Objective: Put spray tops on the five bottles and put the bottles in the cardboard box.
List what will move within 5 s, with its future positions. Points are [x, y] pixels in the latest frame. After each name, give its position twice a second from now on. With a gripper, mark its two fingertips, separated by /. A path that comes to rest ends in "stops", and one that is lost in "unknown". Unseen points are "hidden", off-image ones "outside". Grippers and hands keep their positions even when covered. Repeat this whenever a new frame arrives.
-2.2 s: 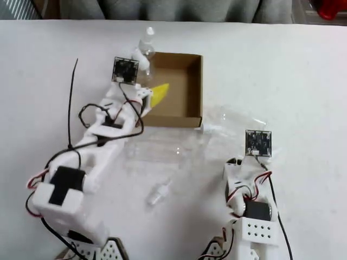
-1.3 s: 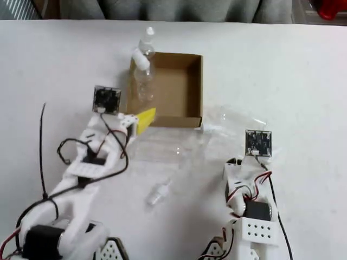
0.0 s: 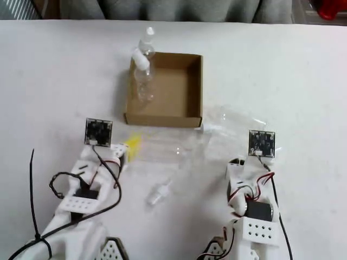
left gripper: [108, 129]/[138, 133] [109, 128]/[127, 131] [109, 128]/[116, 129] [108, 126]/[112, 127] [105, 122]/[110, 123] [120, 137]/[124, 144] [143, 145]/[144, 167] [157, 142]/[156, 167] [163, 139]/[162, 164] [166, 139]/[165, 164] [166, 138]/[167, 163]

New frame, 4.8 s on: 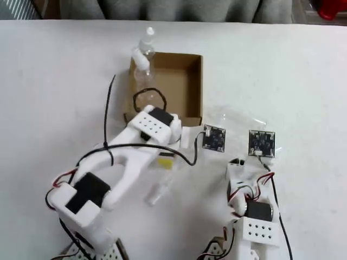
clear plastic bottle: [159, 150] [161, 146] [163, 142] [158, 139] [128, 140] [115, 140] [93, 139] [76, 137] [72, 134] [69, 133] [69, 133]
left gripper: [166, 140]/[166, 165] [166, 136]/[169, 160] [166, 133]/[172, 155] [160, 130]/[170, 152] [126, 128]/[146, 141] [110, 129]/[133, 136] [86, 128]/[109, 130] [67, 126]/[91, 125] [62, 124]/[85, 122] [57, 123]/[81, 120] [57, 123]/[81, 119]
right gripper: [237, 158]/[242, 159] [237, 158]/[242, 159] [237, 158]/[242, 159] [237, 158]/[242, 159] [241, 159]/[246, 160] [244, 160]/[249, 159] [215, 176]/[220, 168] [189, 190]/[189, 177] [175, 197]/[169, 184] [164, 202]/[153, 189] [165, 194]/[159, 182]

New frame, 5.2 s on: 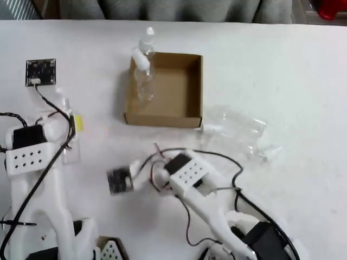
clear plastic bottle: [69, 133] [70, 132] [80, 135] [111, 130] [114, 130] [116, 129] [117, 128] [118, 129] stops
white spray top with tube: hidden hidden hidden [234, 122] [213, 84] [162, 57] [125, 28] [125, 40] [125, 52] [126, 69] [127, 78]
left gripper: [57, 123]/[81, 119] [59, 120]/[83, 116] [69, 119]/[99, 119] [104, 114]/[131, 121] [107, 116]/[134, 123] [109, 114]/[136, 121] [110, 113]/[137, 120] [111, 115]/[137, 121] stops
right gripper: [165, 190]/[162, 177] [174, 150]/[183, 140] [206, 151]/[218, 143] [226, 120]/[241, 117] [200, 81]/[225, 76] [145, 54]/[177, 47] [107, 24]/[134, 17] [108, 37]/[134, 29] [109, 48]/[133, 40] [112, 66]/[133, 59] [114, 76]/[134, 70]

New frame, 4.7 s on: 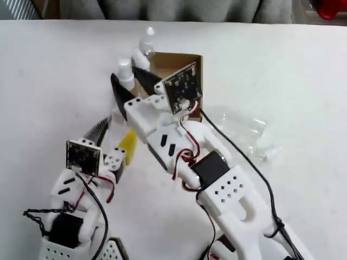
clear plastic bottle: [118, 131] [118, 131] [118, 131] [118, 131] [118, 131] [119, 131] [119, 131] [115, 129] [110, 126] [108, 117] [116, 110]
white spray top with tube: [126, 76] [127, 80] [126, 86] [125, 92] [124, 98] [124, 98] [123, 99] [117, 97] [109, 94] [104, 84] [113, 75]
left gripper: [111, 115]/[137, 123] [111, 115]/[137, 123] [111, 116]/[137, 123] [112, 116]/[138, 123] [112, 116]/[138, 123] [112, 116]/[138, 123] [112, 116]/[138, 123] [106, 116]/[133, 121] [100, 113]/[127, 117] [96, 105]/[124, 108] [104, 98]/[132, 102]
right gripper: [113, 73]/[133, 67] [115, 77]/[134, 73] [117, 71]/[134, 66] [118, 65]/[134, 59] [120, 58]/[134, 53] [148, 67]/[153, 67] [129, 72]/[134, 72] [143, 84]/[147, 84] [155, 104]/[160, 102] [127, 142]/[132, 139] [113, 160]/[119, 155]

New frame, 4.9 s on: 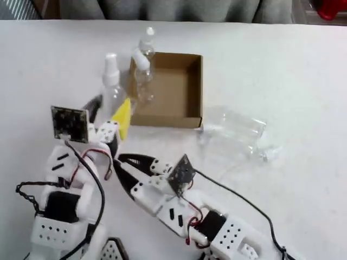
clear plastic bottle: [114, 106] [123, 126] [123, 127] [125, 120] [124, 105] [129, 94] [136, 91] [138, 92] [137, 94] [136, 97] [138, 98]
white spray top with tube: [111, 71] [121, 92] [117, 105] [118, 97] [110, 90] [119, 75] [129, 68] [133, 67] [133, 69] [133, 71] [137, 75]
left gripper: [102, 94]/[130, 97] [111, 111]/[139, 119] [110, 115]/[139, 123] [111, 110]/[139, 116] [106, 99]/[135, 102] [114, 87]/[141, 91] [123, 83]/[149, 85] [126, 84]/[151, 86] [125, 87]/[150, 89] [125, 90]/[149, 92] [126, 91]/[154, 94]
right gripper: [113, 159]/[119, 154] [113, 164]/[118, 159] [126, 153]/[132, 148] [131, 157]/[136, 153] [181, 154]/[187, 152] [204, 155]/[209, 155] [207, 156]/[213, 156] stops

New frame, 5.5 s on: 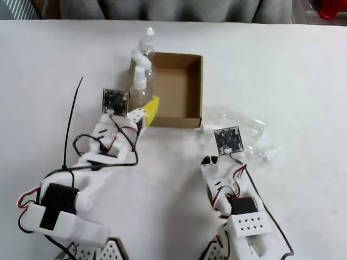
left gripper: [126, 92]/[159, 96] [125, 92]/[159, 98] [120, 98]/[155, 106] [100, 136]/[138, 142] [101, 147]/[122, 149] [105, 152]/[110, 153] stops
right gripper: [207, 156]/[213, 156] [207, 156]/[213, 156] [208, 155]/[213, 155] [208, 155]/[213, 155] [214, 156]/[219, 157] [225, 151]/[231, 151] [237, 138]/[243, 139] [257, 140]/[265, 142] [269, 145]/[280, 150] [264, 143]/[279, 149] [260, 142]/[275, 147]

